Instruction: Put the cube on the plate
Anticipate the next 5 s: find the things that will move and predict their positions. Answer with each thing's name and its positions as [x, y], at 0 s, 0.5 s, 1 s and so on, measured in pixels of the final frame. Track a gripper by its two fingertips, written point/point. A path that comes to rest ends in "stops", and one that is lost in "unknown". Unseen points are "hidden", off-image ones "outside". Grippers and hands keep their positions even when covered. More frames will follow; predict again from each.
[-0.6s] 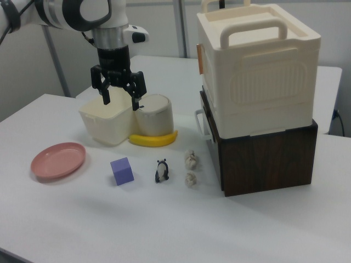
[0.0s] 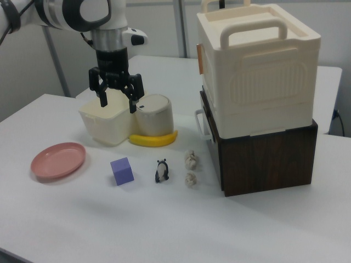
purple cube: [122, 171] [122, 171] [122, 171] [122, 171] [122, 171] [121, 170] [116, 168] [96, 161] [75, 155] [68, 156] [67, 158]
gripper: [133, 112]/[106, 106] [132, 114]/[106, 108] [131, 124]/[104, 120] [133, 149]/[106, 149] [134, 165]/[108, 168] [132, 172]/[111, 174] [125, 169]/[111, 171] [113, 158]/[99, 159] [80, 151]/[67, 151] [70, 148]/[52, 146] [53, 122]/[37, 122]

